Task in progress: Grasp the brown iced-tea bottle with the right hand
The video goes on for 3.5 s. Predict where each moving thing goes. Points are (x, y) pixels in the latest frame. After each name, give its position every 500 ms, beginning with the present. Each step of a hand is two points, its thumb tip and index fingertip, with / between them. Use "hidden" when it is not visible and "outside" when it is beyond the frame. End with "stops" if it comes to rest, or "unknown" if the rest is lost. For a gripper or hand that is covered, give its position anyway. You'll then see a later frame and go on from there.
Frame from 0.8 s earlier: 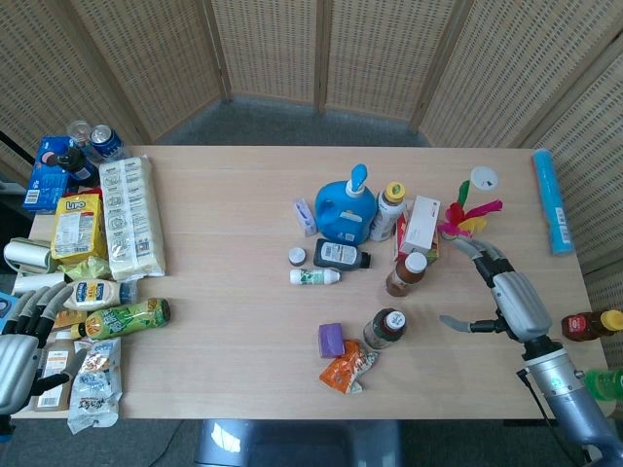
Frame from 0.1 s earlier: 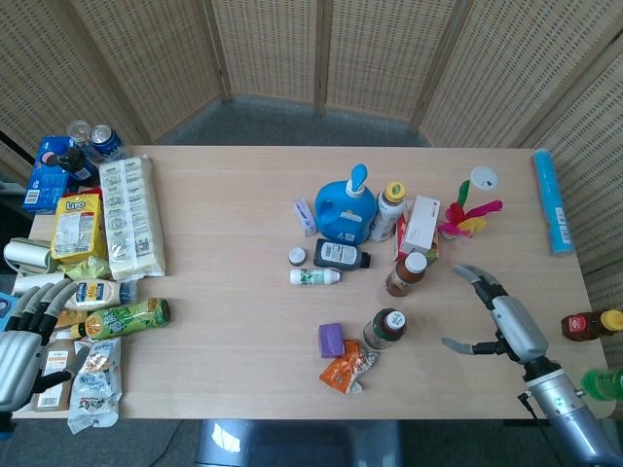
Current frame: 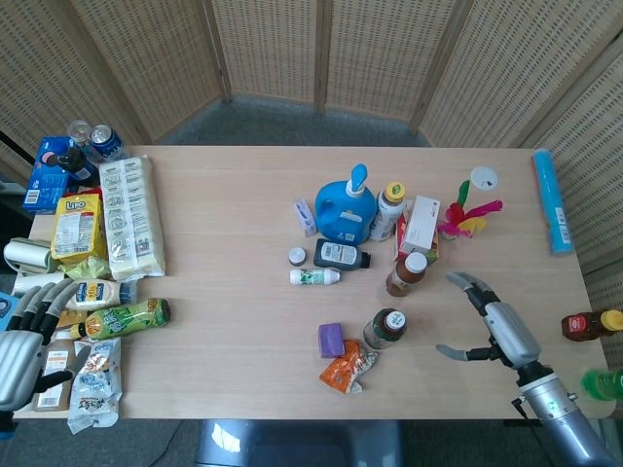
brown iced-tea bottle with dark label: (385, 329) (385, 329) (385, 329) (382, 328) (381, 328) (384, 325) (400, 313) (418, 306)
left robot hand: (88, 347)/(78, 283) (89, 348)/(78, 284) (85, 350)/(73, 287) (82, 350)/(71, 286) (80, 349)/(69, 286) (78, 350)/(67, 287) (72, 353)/(61, 290) (74, 355)/(61, 292)
right robot hand: (436, 347)/(446, 275) (414, 366)/(419, 296) (400, 364)/(402, 295) (384, 359)/(386, 293) (370, 354)/(373, 292) (371, 345)/(373, 293) (386, 328)/(391, 298) (406, 321)/(407, 291)

